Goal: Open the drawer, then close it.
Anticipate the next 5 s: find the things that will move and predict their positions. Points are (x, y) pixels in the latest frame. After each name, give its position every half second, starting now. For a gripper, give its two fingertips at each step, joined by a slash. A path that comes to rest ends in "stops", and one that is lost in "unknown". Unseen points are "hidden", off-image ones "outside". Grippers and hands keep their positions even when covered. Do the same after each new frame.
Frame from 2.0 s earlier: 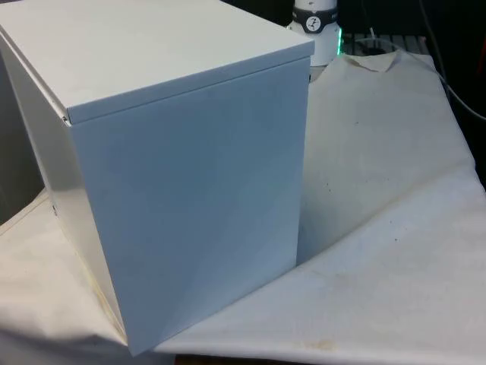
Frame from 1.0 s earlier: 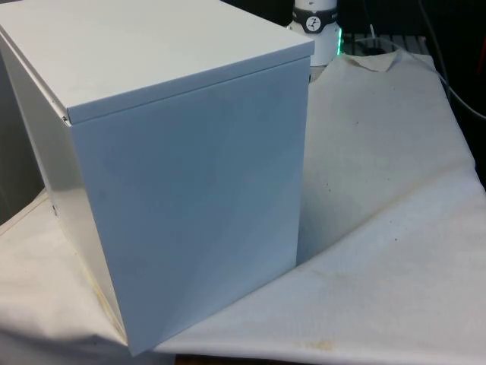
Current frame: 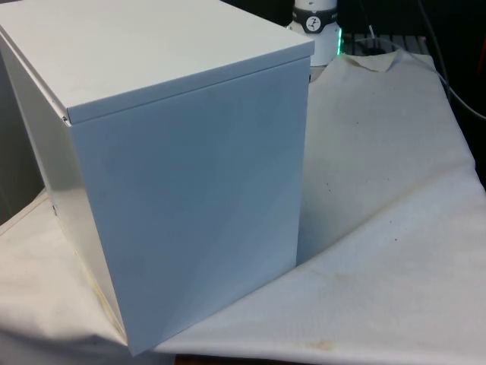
black robot gripper: outside outside outside (260, 2)/(313, 2) (256, 15)/(308, 18) (259, 22)/(310, 25) (262, 28)/(312, 31) (255, 31)/(304, 34) (247, 33)/(295, 37) (244, 36)/(282, 39) (247, 38)/(269, 41)

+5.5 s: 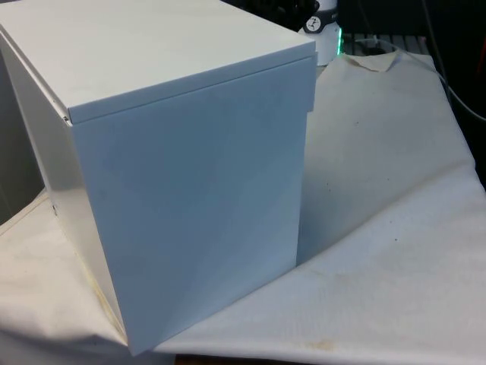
white metal drawer: (161, 64) (170, 62) (174, 62) (175, 58) (179, 54) (193, 51) (213, 48) (233, 45) (246, 44) (252, 44) (258, 44)
black robot gripper: (249, 40)/(257, 43) (257, 40)/(265, 42) (262, 39)/(270, 41) (263, 32)/(271, 35) (268, 25)/(276, 27) (281, 22)/(288, 25) (300, 20)/(308, 22) (319, 19)/(327, 22) (330, 20)/(337, 22) (336, 21)/(343, 24) (341, 23)/(348, 26)

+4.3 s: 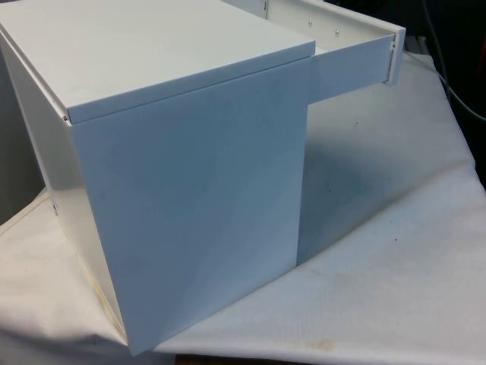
white metal drawer: (248, 44) (257, 44) (259, 44) (254, 45) (254, 39) (247, 55) (245, 59) stops
white metal cabinet: (163, 144) (168, 141) (172, 140) (167, 143) stops
black robot gripper: (333, 21)/(340, 23) (340, 23)/(348, 25) (342, 24)/(349, 27) (338, 22)/(346, 25) (337, 12)/(347, 15) (333, 13)/(362, 20) (337, 25)/(373, 36) (348, 43)/(384, 56) (358, 56)/(393, 69) (366, 69)/(380, 75) (361, 68)/(368, 71)

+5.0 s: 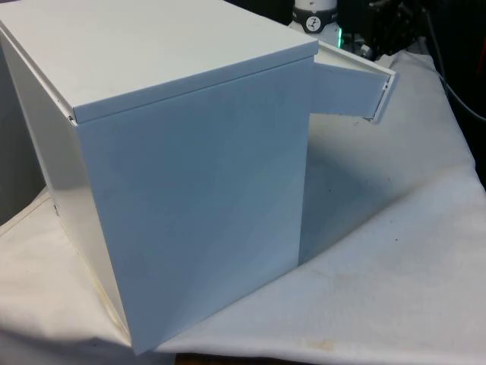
white metal drawer: (245, 59) (245, 59) (242, 58) (237, 56) (223, 54) (205, 52) (176, 59) hidden hidden hidden hidden
black robot gripper: (361, 68)/(368, 71) (342, 59)/(349, 62) (329, 55)/(336, 58) (317, 48)/(324, 51) (306, 36)/(313, 39) (292, 25)/(298, 28) (266, 29)/(273, 32) (243, 31)/(250, 35) (235, 24)/(252, 28) (232, 13)/(260, 20) (241, 9)/(276, 20)

